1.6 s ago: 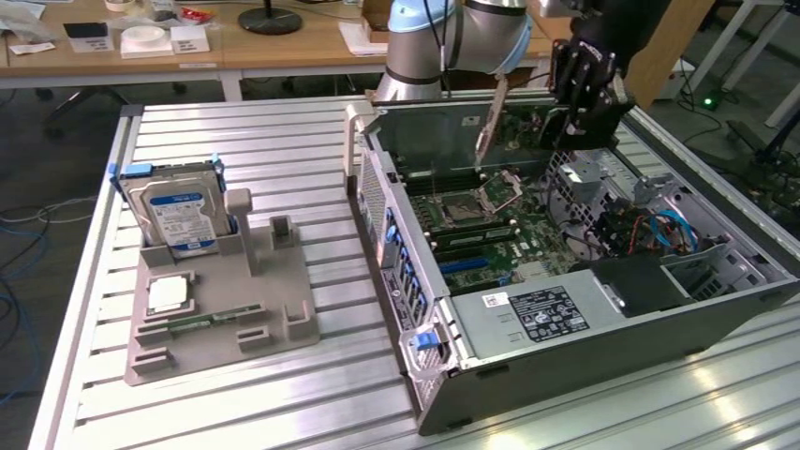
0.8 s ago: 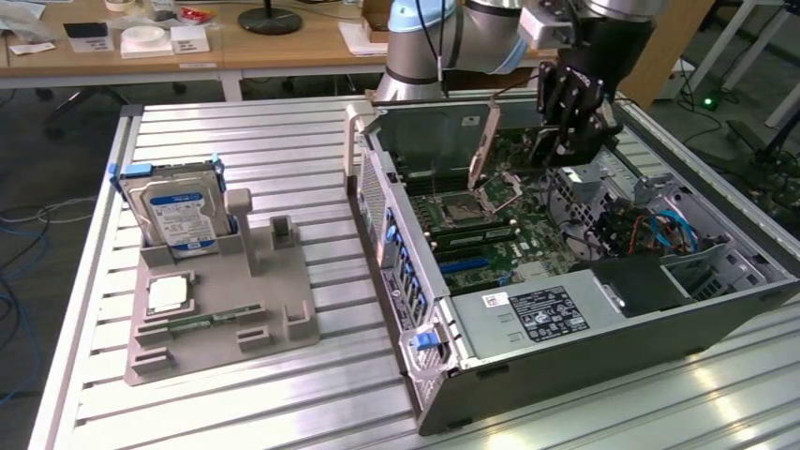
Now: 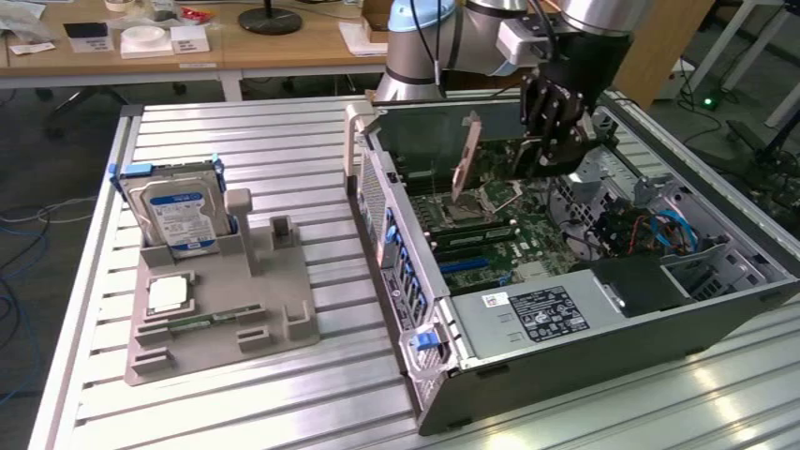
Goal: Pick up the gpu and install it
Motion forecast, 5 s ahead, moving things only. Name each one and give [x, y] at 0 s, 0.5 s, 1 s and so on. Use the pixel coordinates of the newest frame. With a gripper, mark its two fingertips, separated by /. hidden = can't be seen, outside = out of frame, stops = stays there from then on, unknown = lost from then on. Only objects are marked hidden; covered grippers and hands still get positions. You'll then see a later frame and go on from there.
graphics card with metal bracket: [504, 161] [500, 167] [495, 173] [491, 178] [486, 184] [481, 190] [476, 196] [473, 201] [471, 206] [468, 212] [466, 217]
gripper: [527, 166]/[534, 177] [528, 174]/[535, 184] [519, 180]/[526, 190] [516, 185]/[522, 196] [510, 191]/[516, 201] [503, 196]/[509, 207] [500, 202]/[506, 212] [493, 207]/[499, 218] [491, 212]/[497, 223] [488, 217]/[494, 228] [484, 222]/[490, 233]

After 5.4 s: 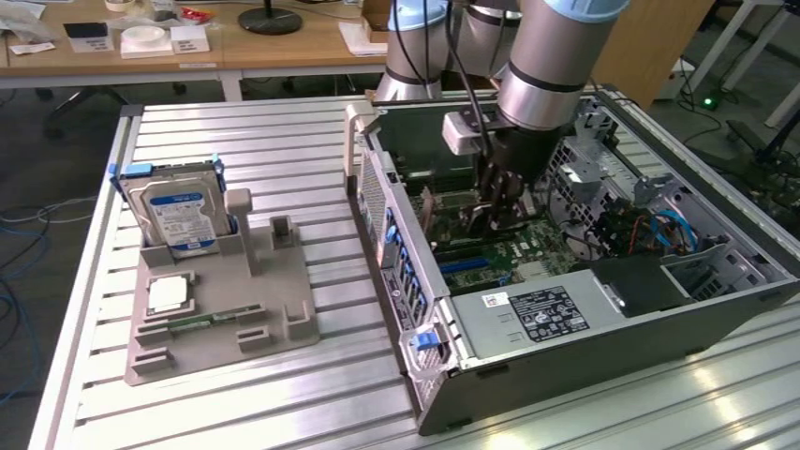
graphics card with metal bracket: [464, 221] [463, 224] [462, 226] [460, 229] [460, 233] [460, 233] [459, 235] [459, 237] [459, 239] stops
gripper: [482, 226]/[487, 237] [481, 230]/[486, 241] [480, 232]/[485, 243] [477, 234]/[482, 245] [476, 238]/[481, 249] [475, 240]/[480, 251] [473, 240]/[479, 251] [472, 243]/[478, 254] [472, 245]/[477, 256] stops

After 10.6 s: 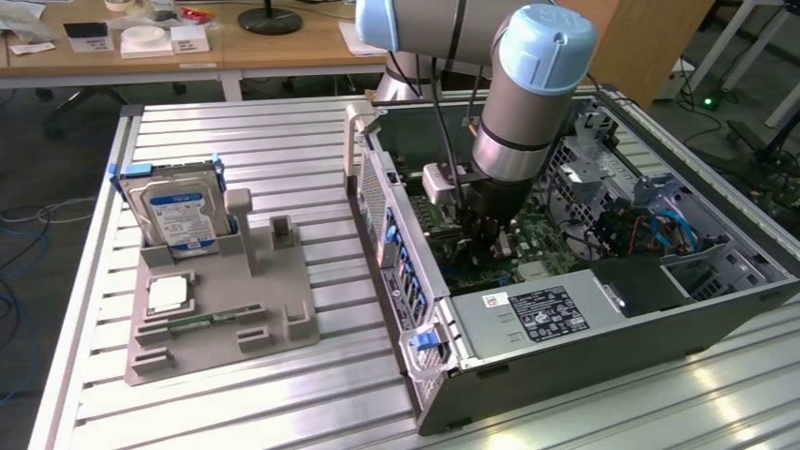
gripper: [465, 259]/[470, 270] [466, 253]/[473, 268] [469, 246]/[476, 261] [472, 239]/[480, 254] [476, 230]/[484, 245] [478, 223]/[487, 238] [480, 226]/[485, 236] [482, 231]/[483, 231] stops

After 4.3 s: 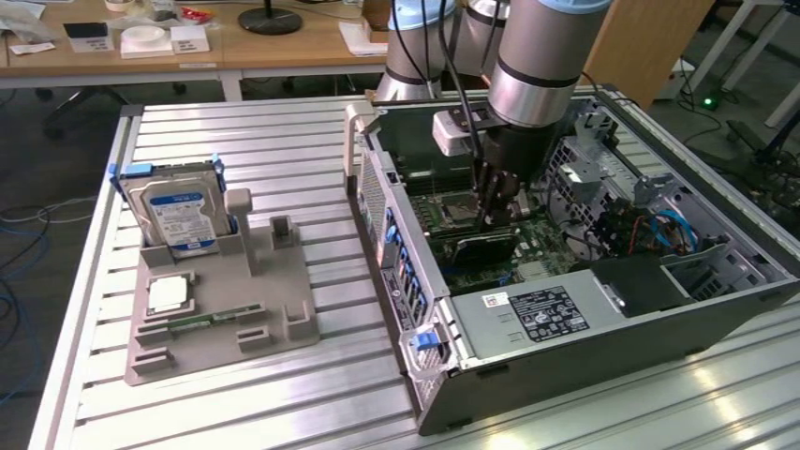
gripper: [482, 231]/[483, 231] [482, 231]/[483, 231] [472, 233]/[472, 233] [461, 235]/[461, 235] [459, 235]/[459, 235] [454, 236]/[455, 236] [453, 235]/[453, 236] [450, 237]/[451, 237] [449, 239]/[449, 239] [447, 241]/[447, 241] [444, 245]/[444, 245]

